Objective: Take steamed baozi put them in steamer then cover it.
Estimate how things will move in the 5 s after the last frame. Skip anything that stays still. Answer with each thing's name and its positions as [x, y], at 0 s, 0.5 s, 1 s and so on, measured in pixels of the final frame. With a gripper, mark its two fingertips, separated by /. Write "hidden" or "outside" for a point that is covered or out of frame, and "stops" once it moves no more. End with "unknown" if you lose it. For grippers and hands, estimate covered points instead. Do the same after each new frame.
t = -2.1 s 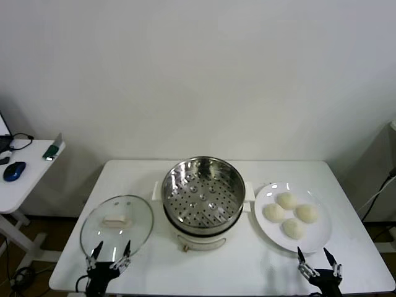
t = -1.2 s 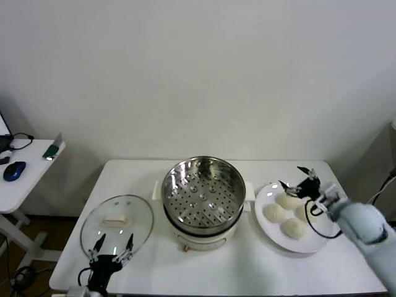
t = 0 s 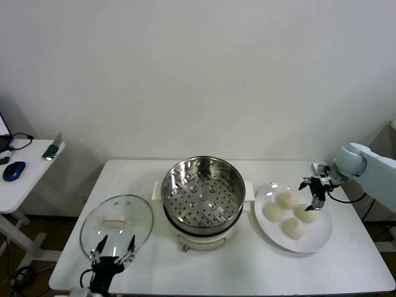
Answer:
white baozi: [287, 200] [287, 200] [287, 197] [287, 187] [269, 151] [227, 160] [208, 171] [206, 174] [204, 176] stops
robot's right gripper: [299, 194]/[304, 214] [290, 193]/[295, 213] [289, 195]/[292, 210] [285, 178]/[290, 194] [253, 143]/[267, 158] [214, 162]/[233, 170] [200, 174]/[219, 177] [197, 178]/[215, 181] [197, 178]/[215, 181] [204, 164]/[226, 173] [265, 163]/[280, 183]

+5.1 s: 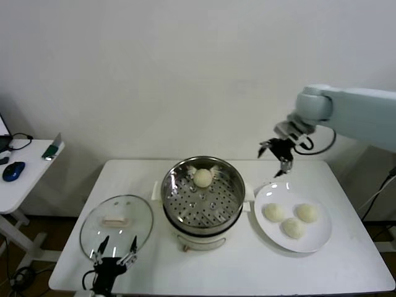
white baozi: [274, 212] [274, 212] [274, 212] [274, 212] [273, 211] [276, 198] [252, 192] [221, 189] [190, 185] [183, 190] [183, 194]
robot's right gripper: [273, 169]/[286, 191] [285, 193]/[292, 215] [279, 201]/[285, 222] [277, 205]/[282, 225] [276, 206]/[280, 223] [278, 190]/[282, 206] [249, 153]/[251, 171] [201, 164]/[203, 183] [189, 177]/[191, 195] [186, 185]/[189, 202] [187, 182]/[192, 205]

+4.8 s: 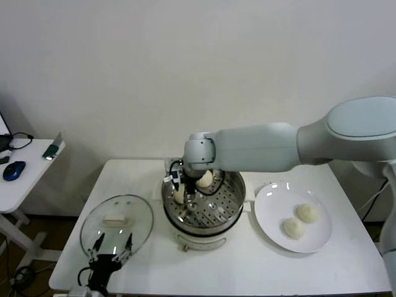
white baozi: [294, 228] [294, 228] [294, 228] [294, 228] [294, 228] [294, 228] [293, 226] [276, 207] [248, 179] [228, 181] [213, 203]
robot's right gripper: [186, 184]/[190, 204] [202, 173]/[207, 196] [266, 172]/[275, 195] [300, 202]/[309, 226] [299, 215]/[306, 238] [295, 219]/[301, 242] [293, 220]/[298, 239] [286, 195]/[295, 213] [245, 157]/[263, 172] [209, 194]/[230, 201] [199, 214]/[220, 219]

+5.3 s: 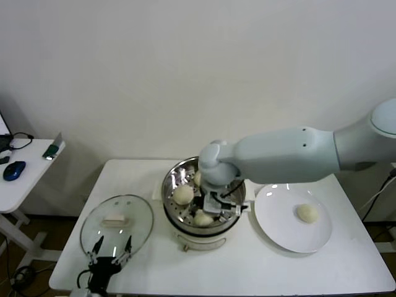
white baozi: [307, 213] [307, 213] [307, 213] [307, 213] [307, 213] [307, 213] [305, 210] [293, 171] [243, 160] [235, 172] [227, 185]
robot's right gripper: [196, 217]/[217, 221] [198, 198]/[223, 205] [265, 154]/[283, 173] [312, 183]/[322, 206] [313, 198]/[320, 219] [309, 205]/[315, 225] [308, 204]/[313, 220] [290, 165]/[296, 182] [241, 155]/[247, 173] [224, 176]/[230, 194] [224, 187]/[230, 204]

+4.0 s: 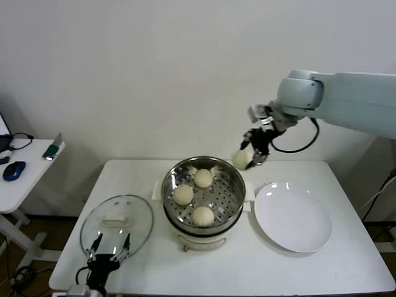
white baozi: [243, 160] [235, 172] [227, 185] [221, 196] stops
robot's left gripper: [102, 231]/[129, 230] [101, 230]/[128, 230] [100, 231]/[126, 230] [101, 231]/[127, 230] [100, 226]/[127, 226] [95, 216]/[122, 217] [86, 208]/[114, 212] [81, 210]/[104, 221] [101, 213]/[111, 227] [108, 206]/[114, 221] [110, 202]/[113, 213]
robot's right gripper: [241, 155]/[247, 173] [224, 176]/[230, 194] [224, 187]/[230, 204] [222, 181]/[229, 204] [225, 143]/[223, 166] [259, 118]/[243, 137] [301, 141]/[279, 151] [323, 195]/[299, 200] [323, 212]/[298, 216] [324, 217]/[299, 221] [323, 219]/[298, 223]

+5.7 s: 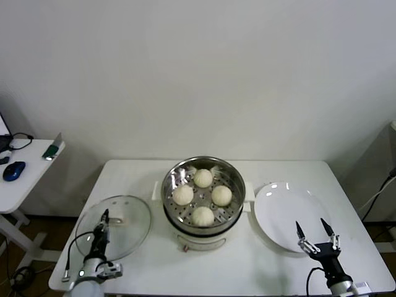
glass lid with white handle: [113, 228] [108, 206] [110, 187] [143, 187] [177, 187] [202, 187] [205, 189] [203, 191] stops
robot's left gripper: [109, 207]/[109, 208] [95, 190]/[96, 191] [95, 160]/[96, 162] [130, 161]/[131, 163] [166, 160]/[167, 162] [194, 161]/[195, 162] [199, 165]/[199, 167] [197, 165]/[197, 167] [199, 168]/[199, 170] [196, 164]/[199, 177] [182, 162]/[196, 181]

